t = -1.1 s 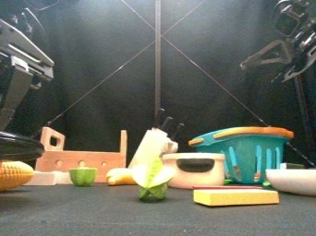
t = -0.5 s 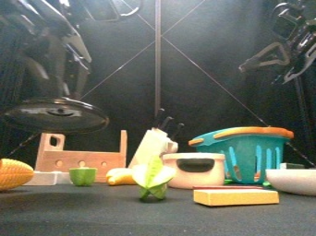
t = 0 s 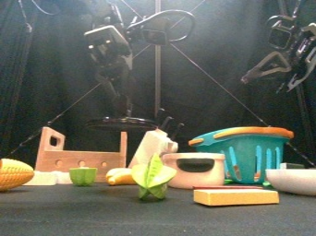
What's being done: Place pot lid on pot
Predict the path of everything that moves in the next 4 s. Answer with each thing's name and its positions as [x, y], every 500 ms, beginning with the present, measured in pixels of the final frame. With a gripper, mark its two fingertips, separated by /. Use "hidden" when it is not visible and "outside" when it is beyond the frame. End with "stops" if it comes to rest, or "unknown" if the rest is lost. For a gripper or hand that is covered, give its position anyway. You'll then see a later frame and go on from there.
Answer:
black-rimmed pot lid: [121, 124] [161, 130] [184, 139] [192, 144] [192, 147] [192, 150] stops
left gripper: [122, 116]/[129, 116] [159, 124]/[166, 124] [181, 134]/[188, 134] [188, 138]/[195, 139] [188, 142]/[195, 142] [187, 144]/[195, 145] [187, 145]/[196, 146] [187, 145]/[197, 146] [182, 144]/[202, 146]
right gripper: [243, 81]/[276, 92] [247, 88]/[280, 98] [249, 92]/[282, 100] [251, 95]/[284, 101] [251, 95]/[284, 102] stops

